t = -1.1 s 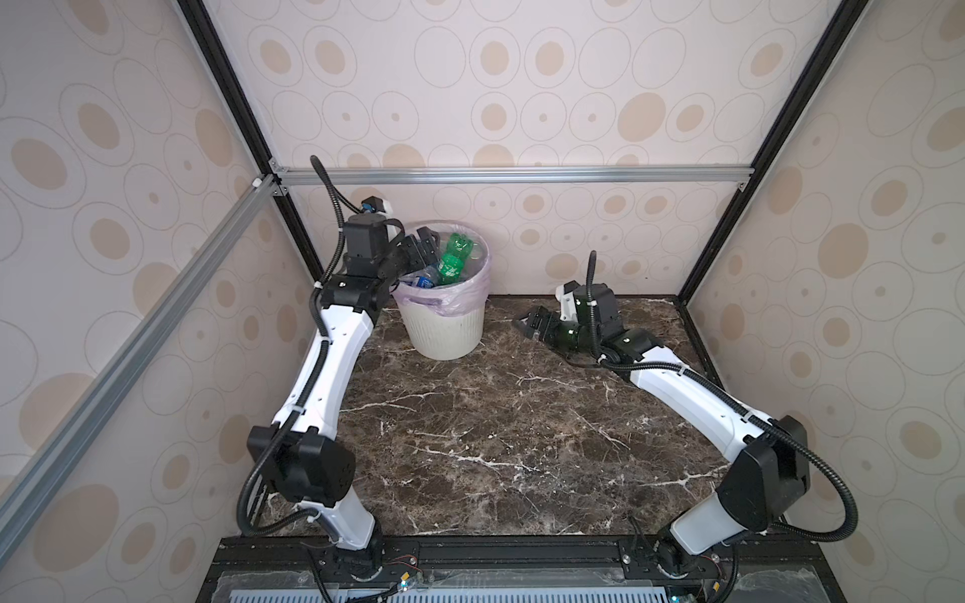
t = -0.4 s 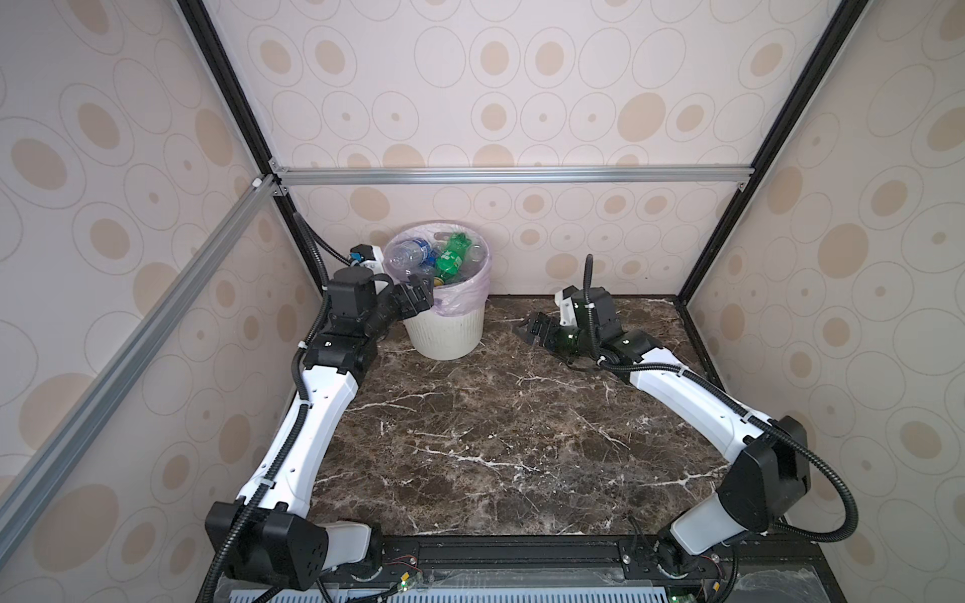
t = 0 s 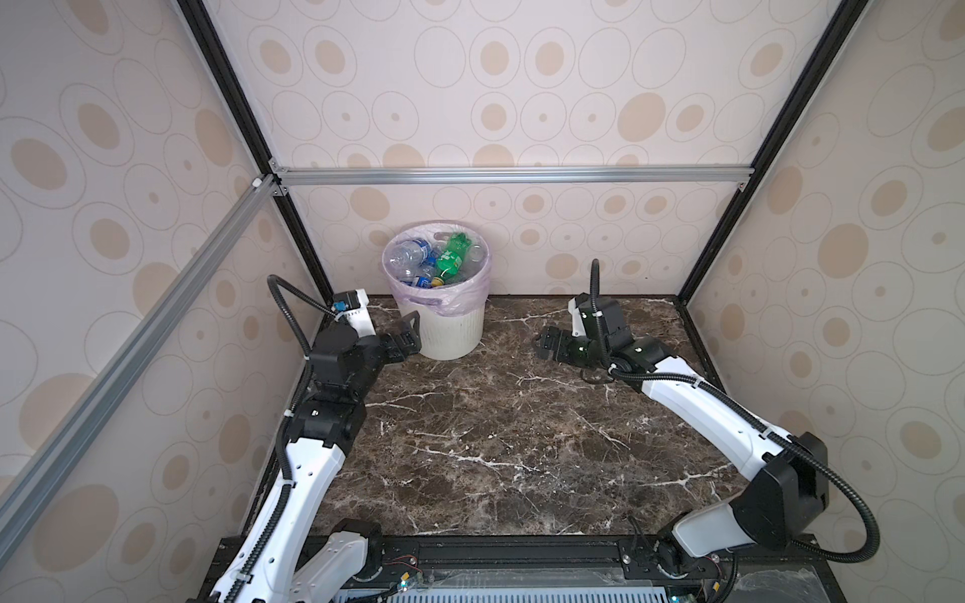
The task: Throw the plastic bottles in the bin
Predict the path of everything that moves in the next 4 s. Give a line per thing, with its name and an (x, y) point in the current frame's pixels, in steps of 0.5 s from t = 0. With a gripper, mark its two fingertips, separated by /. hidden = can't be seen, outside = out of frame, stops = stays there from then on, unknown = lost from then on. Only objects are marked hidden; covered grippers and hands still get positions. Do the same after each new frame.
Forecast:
robot's left gripper: (375, 321)/(416, 314) (345, 380)/(387, 366) (337, 394)/(376, 377) (337, 392)/(377, 377) (352, 381)/(393, 375) stops
robot's right gripper: (533, 339)/(566, 347) (606, 360)/(646, 368) (630, 371)/(671, 378) (626, 374)/(667, 382) stops

